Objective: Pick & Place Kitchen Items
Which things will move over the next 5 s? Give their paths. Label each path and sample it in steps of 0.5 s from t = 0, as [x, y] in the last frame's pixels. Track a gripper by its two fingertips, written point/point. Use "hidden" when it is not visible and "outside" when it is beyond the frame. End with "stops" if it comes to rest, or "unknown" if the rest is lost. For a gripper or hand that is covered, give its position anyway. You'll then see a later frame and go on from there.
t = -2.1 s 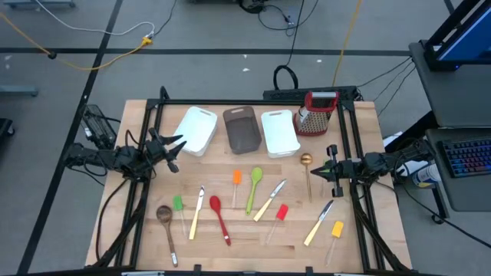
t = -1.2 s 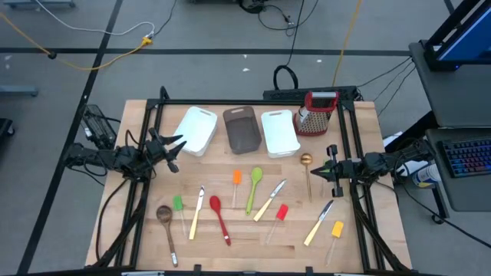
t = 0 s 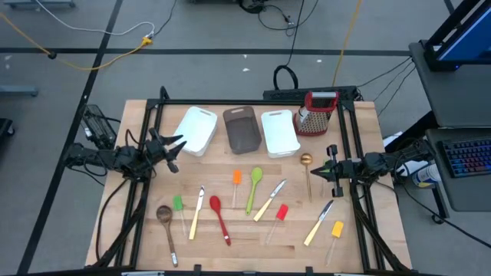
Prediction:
robot's left gripper: [183, 136]/[187, 142] [187, 143]/[188, 149] [182, 140]/[183, 146] [189, 138]/[189, 145] [206, 148]/[208, 155] [207, 164]/[209, 171] [205, 188]/[210, 193] [196, 211]/[202, 214] [193, 216]/[200, 220] [191, 211]/[198, 214] [195, 206]/[196, 207]
robot's right gripper: [312, 174]/[312, 174] [312, 174]/[312, 174] [313, 172]/[313, 172] [325, 162]/[325, 161] [321, 163]/[321, 157] [293, 168]/[294, 158] [285, 158]/[287, 149] [285, 153]/[287, 145] stops

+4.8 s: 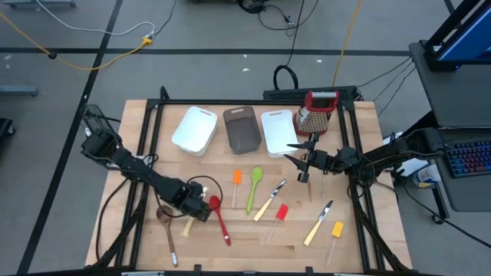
cream-handled knife: [196, 212] [197, 206] [197, 194] [197, 192] [197, 192] [199, 188] [202, 183] [198, 168] [194, 152] [191, 135] [189, 130]
robot's left gripper: [193, 207]/[196, 208] [196, 203]/[196, 204] [198, 187]/[198, 187] [194, 193]/[195, 193] [190, 194]/[197, 199] [190, 199]/[193, 202] [194, 192]/[196, 193] [189, 172]/[191, 173] [186, 153]/[188, 155] [183, 141]/[184, 143] [175, 139]/[177, 141]

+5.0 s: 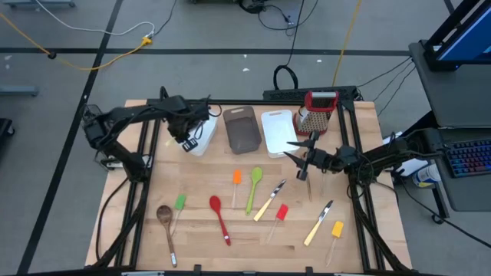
robot's left gripper: [175, 139]/[177, 141] [174, 138]/[175, 140] [173, 135]/[175, 141] [170, 137]/[173, 142] [171, 135]/[175, 140] [176, 134]/[181, 138] [180, 136]/[185, 140] [180, 136]/[185, 140] [182, 133]/[187, 137] [183, 131]/[187, 136] [187, 130]/[192, 134]
robot's right gripper: [284, 151]/[287, 142] [284, 149]/[287, 141] [284, 150]/[287, 141] [283, 154]/[285, 146] [283, 157]/[284, 147] [273, 175]/[272, 166] [265, 185]/[261, 174] [265, 210]/[259, 201] [264, 214]/[260, 206] [265, 214]/[261, 207] [262, 209]/[261, 207]

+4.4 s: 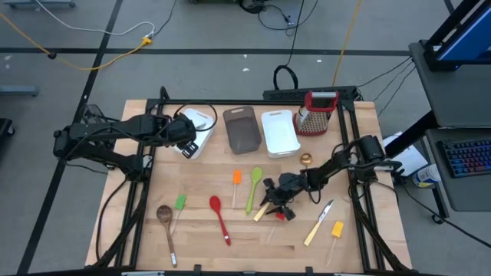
cream-handled knife: [270, 201] [270, 200] [271, 199] [269, 183] [266, 169] [264, 162] [260, 159] [257, 156] [253, 155] [246, 152] [235, 149]
robot's left gripper: [183, 132]/[188, 137] [185, 130]/[190, 135] [201, 125]/[205, 131] [204, 125]/[206, 132] [220, 137]/[221, 143] [235, 148]/[235, 156] [244, 154]/[241, 167] [243, 147]/[243, 160] [243, 149]/[243, 156] [243, 150]/[243, 154] [235, 150]/[236, 153]
robot's right gripper: [265, 215]/[260, 207] [263, 209]/[261, 207] [259, 205]/[257, 202] [256, 191]/[255, 188] [253, 169]/[254, 166] [251, 161]/[251, 157] [246, 157]/[246, 153] [245, 156]/[245, 153] [245, 156]/[245, 152] [244, 155]/[245, 151] [244, 160]/[244, 151]

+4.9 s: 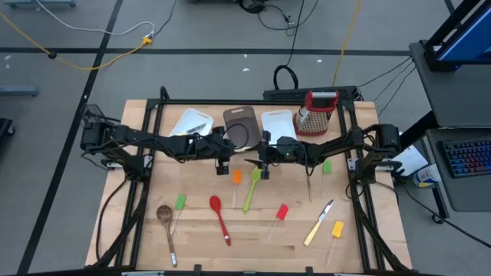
cream-handled knife: [239, 150] [219, 146] [199, 141] [184, 137] [186, 138] [188, 139] [189, 136] stops
robot's left gripper: [237, 148]/[237, 152] [223, 138]/[224, 141] [191, 131]/[194, 135] [171, 138]/[174, 141] [173, 141]/[176, 144] [179, 142]/[182, 145] [178, 140]/[181, 143] stops
robot's right gripper: [244, 159]/[244, 151] [243, 165]/[243, 156] [243, 164]/[243, 156] [243, 164]/[243, 156] [243, 164]/[243, 155] [243, 164]/[243, 155] [243, 164]/[243, 156] [243, 164]/[243, 156] [243, 169]/[243, 159] [256, 199]/[251, 189] [274, 223]/[267, 214]

